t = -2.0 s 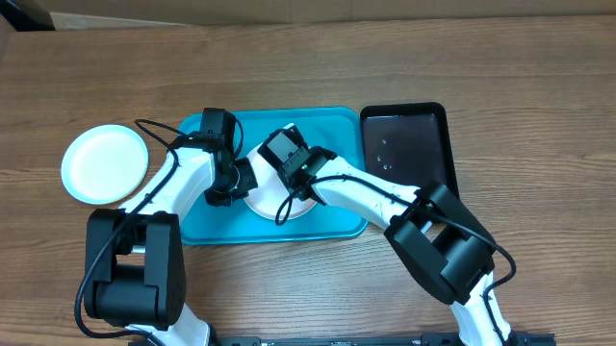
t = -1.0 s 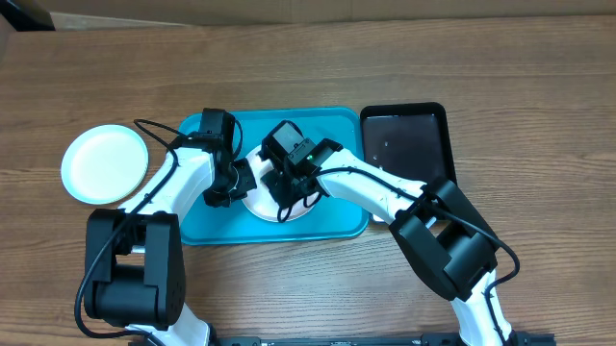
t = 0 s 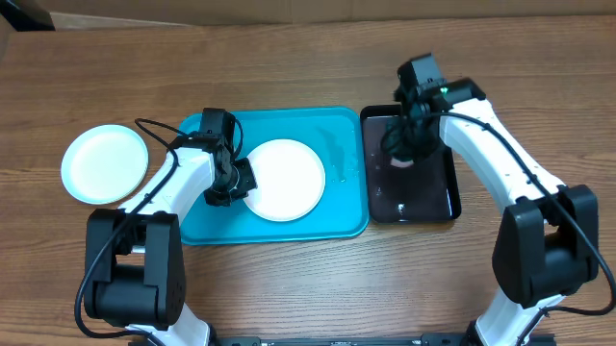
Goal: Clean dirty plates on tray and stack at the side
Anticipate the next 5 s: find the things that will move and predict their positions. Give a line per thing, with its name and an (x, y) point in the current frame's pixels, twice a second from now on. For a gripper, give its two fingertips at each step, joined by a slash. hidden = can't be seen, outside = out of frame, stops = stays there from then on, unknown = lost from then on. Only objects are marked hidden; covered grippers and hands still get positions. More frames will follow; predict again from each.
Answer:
pinkish white plate: (284, 180) (284, 180) (284, 180) (283, 181) (290, 133) (323, 119) (374, 128) (424, 137) (415, 133) (409, 130) (408, 130)
robot's left gripper: (239, 194)/(240, 193) (236, 195)/(243, 192) (235, 196)/(243, 193) (238, 191)/(238, 191) (236, 135)/(236, 135) (298, 116)/(298, 116) (350, 125)/(351, 125) (394, 130)/(394, 130) (391, 124)/(392, 124) (389, 123)/(389, 124) (382, 121)/(382, 121)
robot's right gripper: (402, 153)/(403, 153) (393, 166)/(420, 163) (439, 124)/(484, 131) (473, 125)/(519, 139) stops

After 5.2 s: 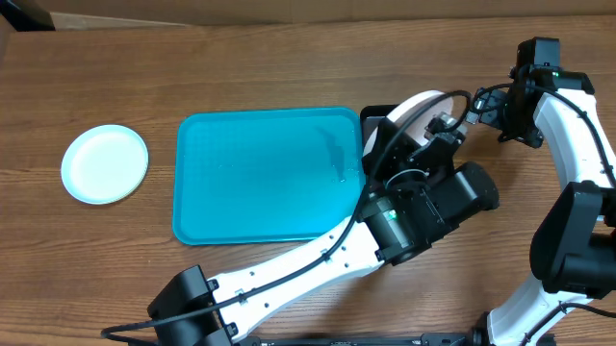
pinkish white plate: (408, 130) (354, 140) (201, 153) (78, 162) (90, 161) (105, 163) stops
robot's left gripper: (381, 122)/(381, 122) (309, 128)/(309, 128) (149, 144)/(149, 144) (45, 200)/(45, 200) (52, 196)/(53, 196) (69, 190)/(86, 155) (193, 143)/(229, 127) (241, 146)/(282, 141) stops
robot's right gripper: (473, 125)/(518, 139) (473, 125)/(518, 139) (473, 125)/(518, 139) (473, 125)/(518, 139) (473, 125)/(518, 139) (473, 125)/(518, 139) (473, 125)/(518, 139) (473, 125)/(518, 139) (472, 125)/(518, 139) (389, 99)/(443, 94) (504, 163)/(582, 142)

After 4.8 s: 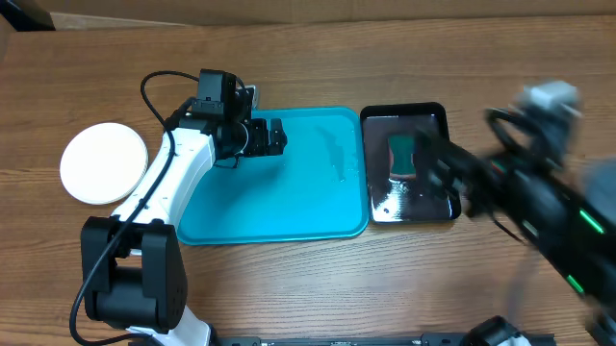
robot's left gripper: (242, 146)/(283, 141) (242, 146)/(283, 141) (242, 146)/(282, 142) (242, 146)/(282, 142) (242, 146)/(282, 142) (242, 146)/(282, 142) (242, 146)/(282, 142) (242, 145)/(284, 141) (212, 110)/(269, 117) (166, 202)/(222, 202) (132, 194)/(203, 209)
robot's right gripper: (416, 122)/(481, 103) (558, 215)/outside (473, 185)/(546, 164) (450, 189)/(511, 173) (438, 200)/(491, 188) stops

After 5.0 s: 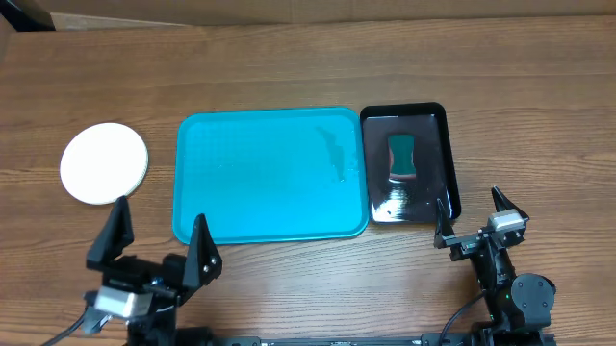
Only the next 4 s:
robot's left gripper: (132, 194)/(203, 209) (160, 191)/(207, 189) (158, 211)/(206, 199) (164, 207)/(215, 202) stops

